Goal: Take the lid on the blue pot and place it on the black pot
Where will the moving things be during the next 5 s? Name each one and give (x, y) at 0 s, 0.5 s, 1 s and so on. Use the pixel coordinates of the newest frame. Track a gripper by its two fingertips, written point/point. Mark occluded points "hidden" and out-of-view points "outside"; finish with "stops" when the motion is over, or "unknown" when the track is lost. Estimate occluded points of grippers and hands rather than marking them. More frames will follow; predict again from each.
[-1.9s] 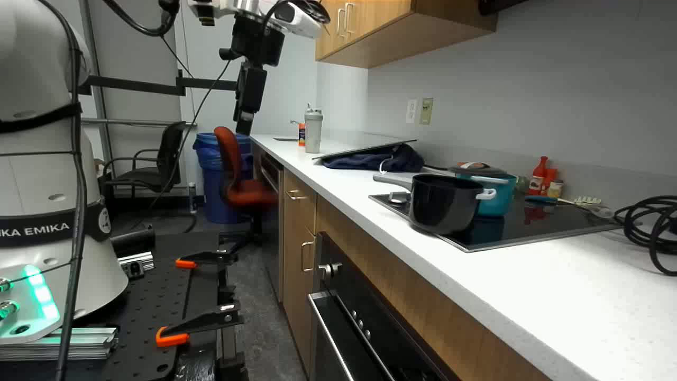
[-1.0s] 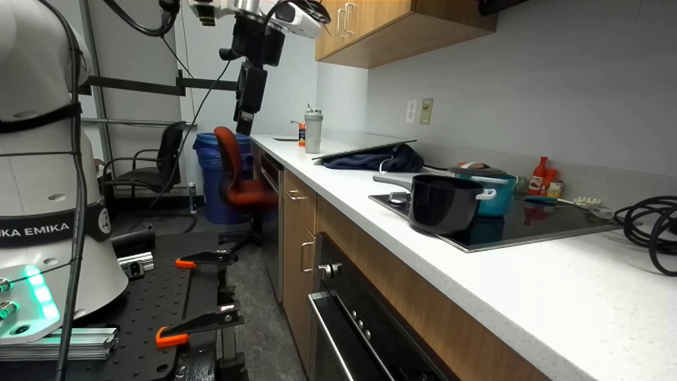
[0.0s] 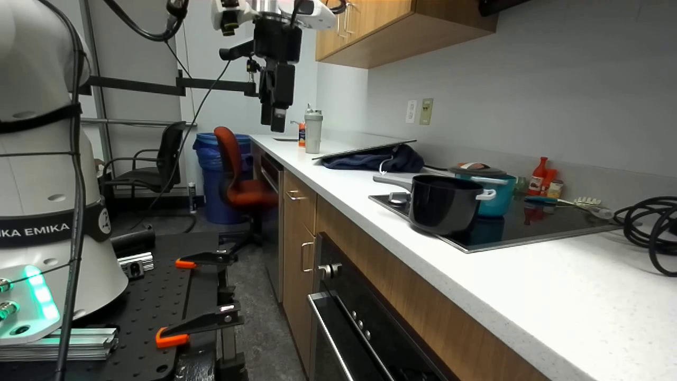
gripper: (277, 132)/(267, 126) (319, 115)/(303, 116) (335, 103)/(317, 108) (335, 103)/(317, 108) (344, 97)/(326, 102) (381, 88)/(357, 97) (412, 96)/(385, 103) (434, 109)/(405, 114) (459, 120)/(428, 123) (476, 130)/(443, 134) (489, 140)/(456, 142)

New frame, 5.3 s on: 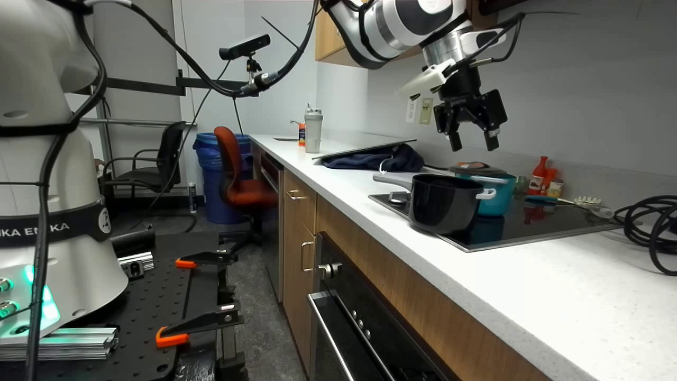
gray pot lid: (477, 171) (477, 171) (477, 171) (481, 170) (479, 165) (469, 157) (460, 151) (452, 149) (451, 158) (449, 164) (446, 170)
gripper: (493, 149)/(459, 150) (498, 152)/(465, 153) (495, 162)/(463, 162) (487, 165)/(471, 165) (487, 163)/(483, 163) (480, 153)/(476, 153) (459, 145)/(456, 145) (454, 142)/(451, 142) (453, 153)/(450, 152) (451, 157)/(449, 157) (453, 162)/(445, 161)

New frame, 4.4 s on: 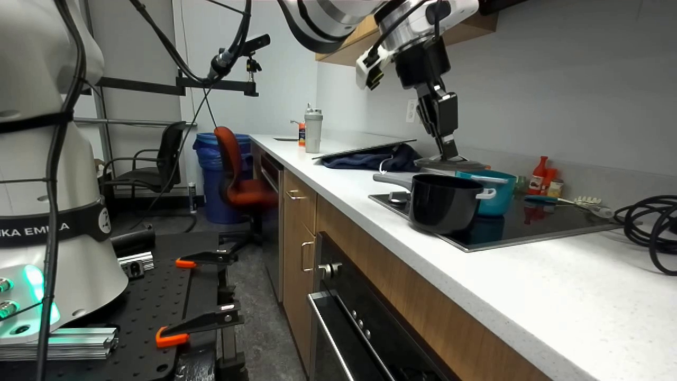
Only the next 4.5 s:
gray pot lid: (450, 163) (446, 169) (443, 174) stops
gripper: (451, 157)/(449, 157) (452, 161)/(447, 160) (456, 161)/(440, 158) (456, 154)/(438, 151) (448, 128)/(425, 133) (420, 112)/(400, 121) (391, 99)/(376, 109) (373, 94)/(361, 105) stops

